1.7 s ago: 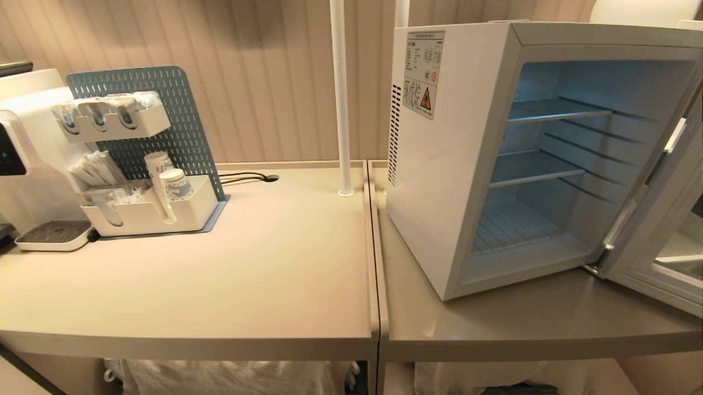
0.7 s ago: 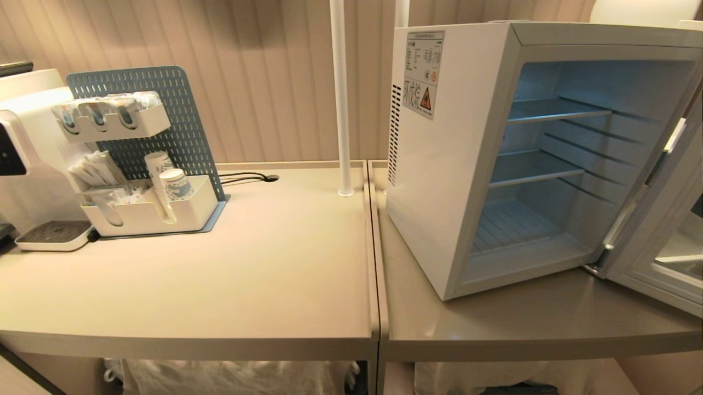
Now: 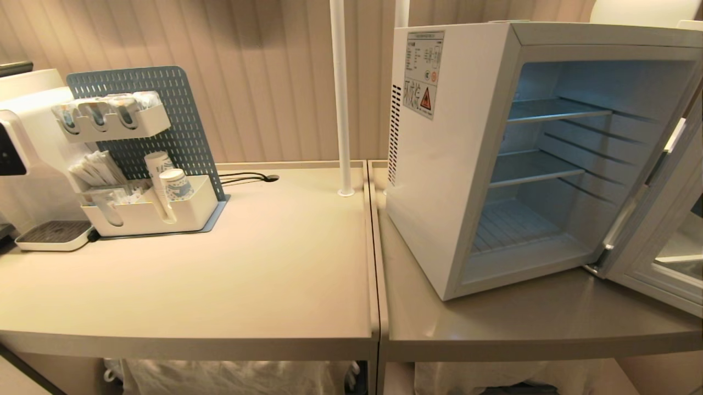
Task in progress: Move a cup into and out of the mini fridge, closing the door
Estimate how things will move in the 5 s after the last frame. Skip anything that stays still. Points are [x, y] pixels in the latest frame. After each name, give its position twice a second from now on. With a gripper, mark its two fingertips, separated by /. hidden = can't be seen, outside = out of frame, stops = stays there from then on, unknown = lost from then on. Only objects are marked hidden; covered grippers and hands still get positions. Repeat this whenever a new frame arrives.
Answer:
small white yogurt cup: hidden hidden [596, 293] [573, 267] [535, 223] [520, 211] [521, 215] stops
robot's right gripper: outside outside [616, 320]/[638, 313] [526, 268]/[543, 265] [508, 216]/[526, 216] [505, 230]/[521, 230] [504, 239]/[522, 239] [499, 246]/[534, 245] [510, 252]/[552, 251] [542, 249]/[585, 248] [667, 257]/[669, 257]

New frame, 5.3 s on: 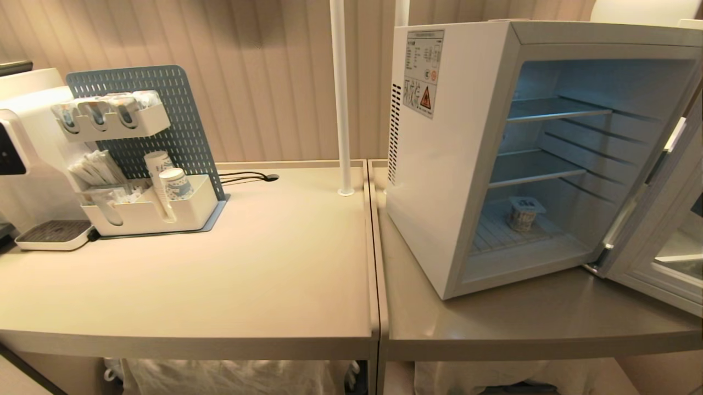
small white yogurt cup: [525, 214] [525, 214] [523, 212] [508, 201] [488, 200] [449, 201] [412, 202] [377, 203] [359, 204] [351, 204] [330, 205]
mini fridge door with glass window: [679, 208] [679, 208] [678, 205] [669, 184] [657, 182] [633, 180] [602, 181] [571, 180] [556, 181] [546, 181] [522, 182]

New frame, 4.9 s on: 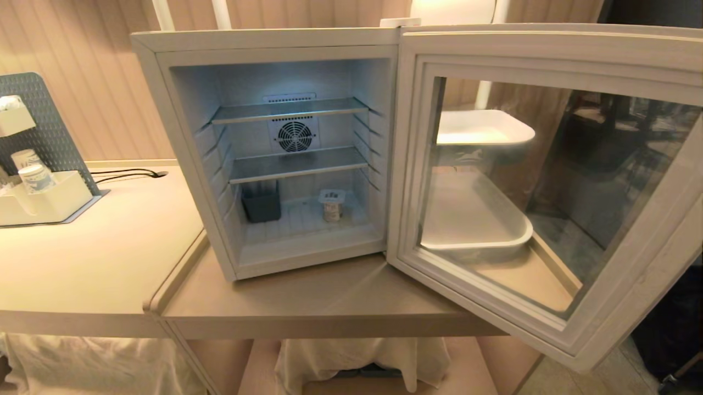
mini fridge door with glass window: [525, 182] [514, 182] [511, 182] [511, 182] [511, 182] [507, 189] [487, 205] [458, 210] [428, 214] [333, 207] [264, 190]
robot's right gripper: outside outside outside [687, 194]/[688, 194] [684, 188]/[683, 188] [656, 200]/[655, 200] [658, 246]/[656, 246] [623, 302]/[620, 301] [469, 226]/[469, 225] [370, 191]/[371, 191] [308, 176]/[309, 176]

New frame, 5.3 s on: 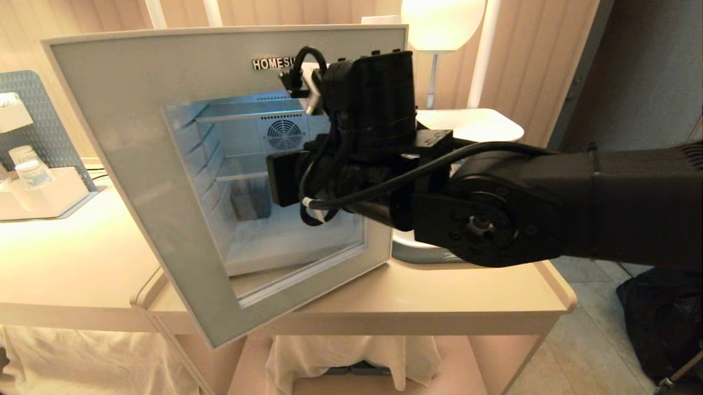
mini fridge door with glass window: [256, 178] [266, 167] [269, 163] [271, 163] [272, 162] [270, 160] [270, 160] [270, 160] [270, 160] [270, 160] [289, 161]
robot's right gripper: [288, 172]/[290, 172] [299, 173]/[300, 172] [308, 166]/[310, 165] [320, 166]/[322, 166] [328, 166]/[329, 165] [390, 111]/[391, 111] outside outside outside outside outside

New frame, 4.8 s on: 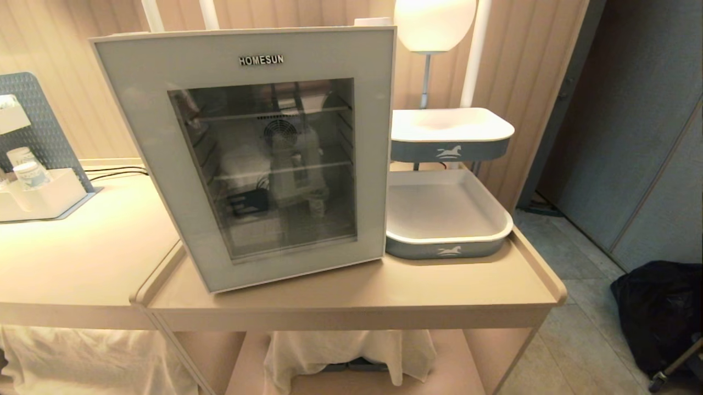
small white yogurt cup: [316, 204] [352, 202] [370, 201] [371, 202] [371, 202] [371, 202] [371, 202] [371, 202] [373, 212] stops
mini fridge door with glass window: [265, 161] [323, 160] [354, 160] [355, 161] [355, 161] [355, 161] [355, 161] [355, 161] [355, 170] stops

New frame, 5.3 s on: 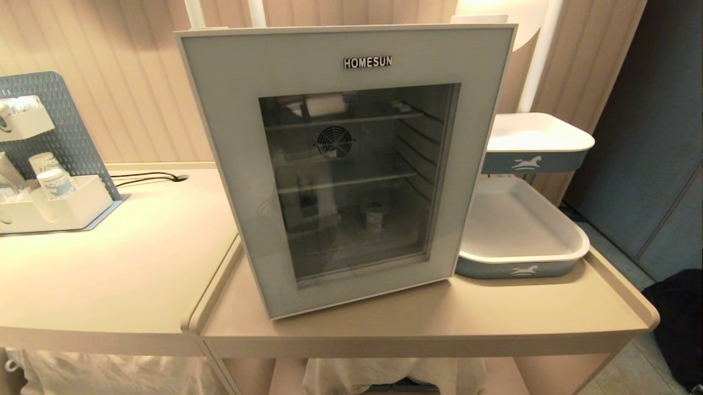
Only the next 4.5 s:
mini fridge door with glass window: [355, 173] [355, 173] [355, 173] [355, 173] [355, 173] [355, 173] [357, 174] [366, 189] [376, 204] [397, 211]
robot's left gripper: outside [138, 200]/[148, 197] [183, 211]/[178, 216] [201, 223]/[201, 240] [217, 224]/[221, 244] [250, 225]/[256, 247] [250, 235]/[255, 260] [237, 259]/[229, 319] [170, 320]/outside [38, 304]/outside

